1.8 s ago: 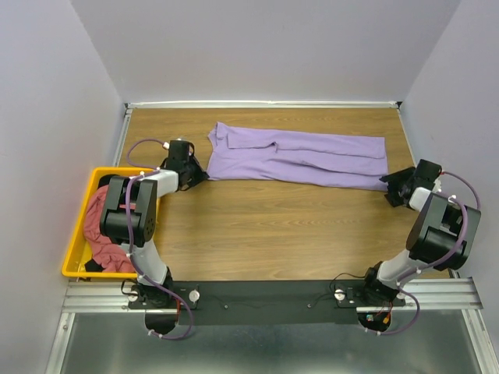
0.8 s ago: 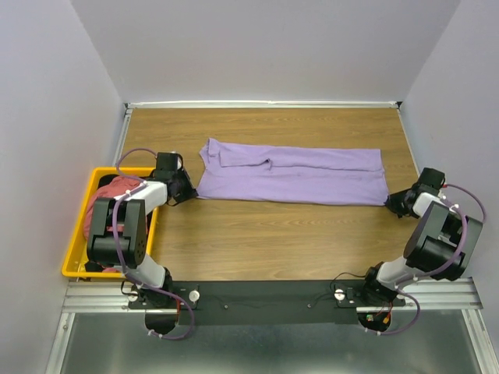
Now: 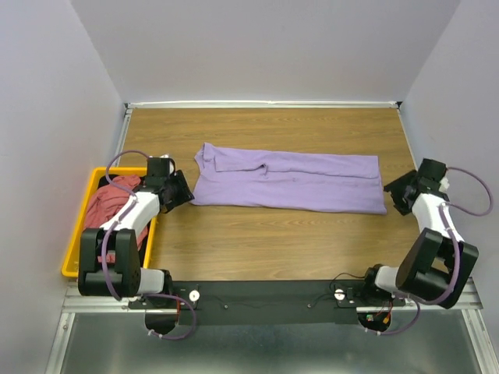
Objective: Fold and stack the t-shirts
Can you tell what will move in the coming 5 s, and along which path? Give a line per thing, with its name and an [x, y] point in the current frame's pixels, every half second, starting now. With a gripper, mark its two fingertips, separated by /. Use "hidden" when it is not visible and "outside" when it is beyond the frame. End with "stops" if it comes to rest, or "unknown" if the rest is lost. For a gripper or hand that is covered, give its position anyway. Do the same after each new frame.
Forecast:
robot's left gripper: [182, 203]/[194, 197] [203, 178]/[212, 175] [209, 192]/[214, 190] [209, 193]/[214, 191] [207, 200]/[212, 198] [203, 196]/[210, 194] [209, 176]/[219, 172] [221, 168]/[227, 164] [228, 165]/[228, 165] [213, 169]/[213, 169] [211, 169]/[211, 169]
robot's right gripper: [385, 189]/[395, 204] [283, 153]/[295, 153] [226, 170]/[232, 168] [220, 173]/[226, 170] [235, 154]/[243, 151] [257, 150]/[266, 148] [286, 168]/[295, 168] [284, 170]/[293, 170] [286, 174]/[295, 174] [286, 172]/[295, 172] [276, 167]/[285, 167]

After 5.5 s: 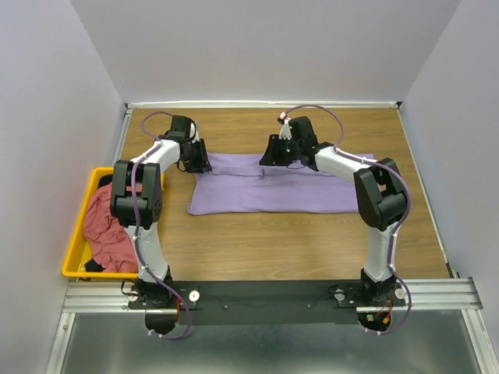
purple t-shirt: [285, 183] [285, 183] [285, 183] [284, 185] [277, 194] [271, 202] [270, 204] [268, 199] [264, 187] [261, 184] [261, 184]
robot's left gripper: [203, 171]/[212, 168] [216, 158]/[219, 157] [215, 167]/[220, 165] [225, 172]/[233, 171] [227, 176]/[235, 175] [238, 140]/[246, 140] [228, 141]/[238, 139] [239, 164]/[249, 162] [253, 144]/[263, 142] [228, 131]/[239, 128] [218, 200]/[231, 197]
robot's right gripper: [259, 163]/[266, 163] [252, 165]/[257, 165] [264, 168]/[270, 168] [303, 185]/[314, 184] [301, 210]/[313, 209] [246, 239]/[258, 233] [282, 238]/[299, 229] [282, 252]/[299, 244] [259, 246]/[275, 239] [264, 229]/[283, 223] [290, 243]/[304, 241]

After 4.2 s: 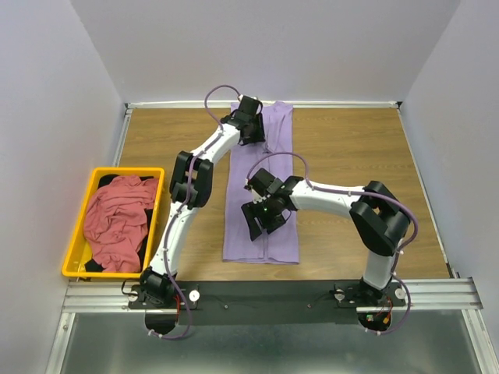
purple t-shirt: [261, 184] [261, 184] [261, 184] [261, 184] [261, 184] [262, 184] [263, 186] [262, 189] [259, 172] [258, 163] [257, 161]
robot's left gripper: [253, 140]/[263, 138] [215, 124]/[228, 121] [221, 228]/[234, 225] [222, 248]/[235, 244] [220, 253]/[232, 250] [227, 256]/[234, 255] [233, 257]/[233, 257] [241, 251]/[241, 251] [230, 192]/[230, 192] [228, 175]/[228, 175] [229, 174]/[229, 174]
robot's right gripper: [252, 239]/[268, 232] [278, 229]/[296, 225] [294, 248]/[308, 247] [293, 254]/[307, 253] [292, 254]/[306, 254] [291, 255]/[304, 256] [298, 260]/[298, 260] [299, 248]/[299, 248] [298, 190]/[298, 190] [294, 175]/[294, 175] [291, 174]/[291, 174]

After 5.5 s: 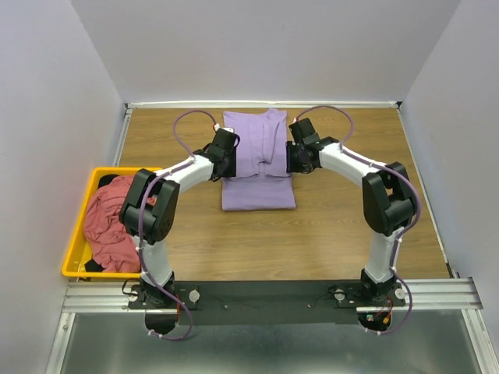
robot's left gripper: [222, 172]/[232, 172] [237, 178]/[239, 178] [242, 201]/[243, 201] [241, 201]/[243, 201] [240, 165]/[241, 165] [227, 144]/[231, 144] [230, 160]/[230, 160] [224, 160]/[225, 159] [228, 181]/[229, 181] [228, 203]/[228, 202] [223, 196]/[227, 195]
robot's right gripper: [287, 170]/[297, 170] [267, 176]/[270, 175] [260, 180]/[262, 180] [271, 141]/[274, 141] [280, 160]/[282, 160] [285, 158]/[287, 158] [279, 159]/[280, 160] [289, 155]/[291, 156] [263, 187]/[265, 188] [277, 199]/[278, 200] [254, 194]/[255, 195]

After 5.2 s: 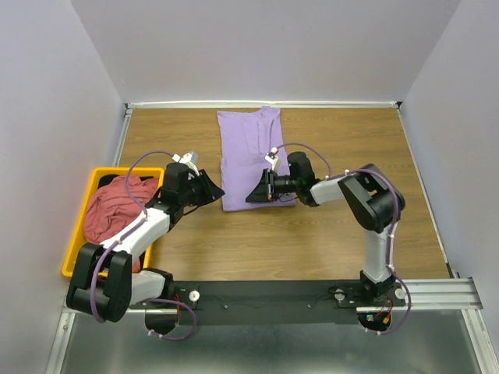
purple t-shirt: [254, 160] [254, 159] [254, 159] [254, 159] [254, 159] [254, 159] [254, 159] [254, 159] [255, 159] [257, 163] [264, 175]
robot's left gripper: [219, 194]/[225, 191] [217, 189]/[223, 187] [217, 203]/[226, 201] [214, 202]/[223, 200] [214, 204]/[223, 203] [215, 205]/[224, 204] [222, 208]/[232, 206] [220, 210]/[231, 208] [222, 208]/[233, 207] [229, 206]/[231, 206] [240, 239]/[240, 239]
robot's right gripper: [247, 200]/[248, 200] [249, 199]/[252, 200] [279, 193]/[297, 193] [288, 200]/[303, 202] [288, 202]/[299, 203] [291, 201]/[291, 201] [291, 202]/[291, 202] [290, 202]/[290, 202] [290, 203]/[290, 203] [291, 204]/[291, 204] [308, 233]/[308, 233]

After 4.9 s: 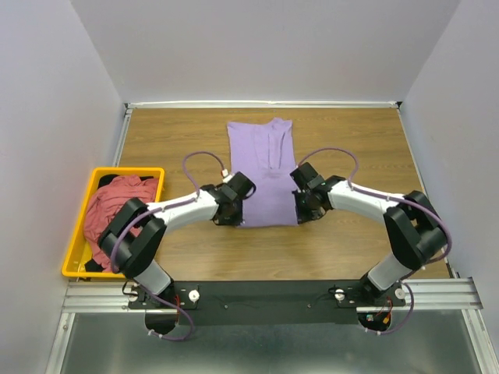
purple t-shirt: [264, 174] [265, 181] [266, 189] [266, 194] [263, 193] [260, 192] [260, 189] [260, 186] [260, 183] [261, 180] [261, 179]
robot's left gripper: [236, 224]/[236, 224] [249, 254]/[249, 254] [242, 218]/[242, 218] [236, 200]/[236, 200] [228, 190]/[228, 190] [223, 194]/[223, 194] [225, 183]/[225, 183] [228, 176]/[228, 176] stops
robot's right gripper: [301, 222]/[301, 222] [325, 235]/[325, 235] [309, 191]/[309, 191] [295, 169]/[295, 169] [279, 158]/[279, 158] [276, 167]/[276, 167] [281, 169]/[281, 169] [287, 159]/[287, 159] [284, 161]/[284, 161] [281, 149]/[281, 149] [283, 155]/[283, 155]

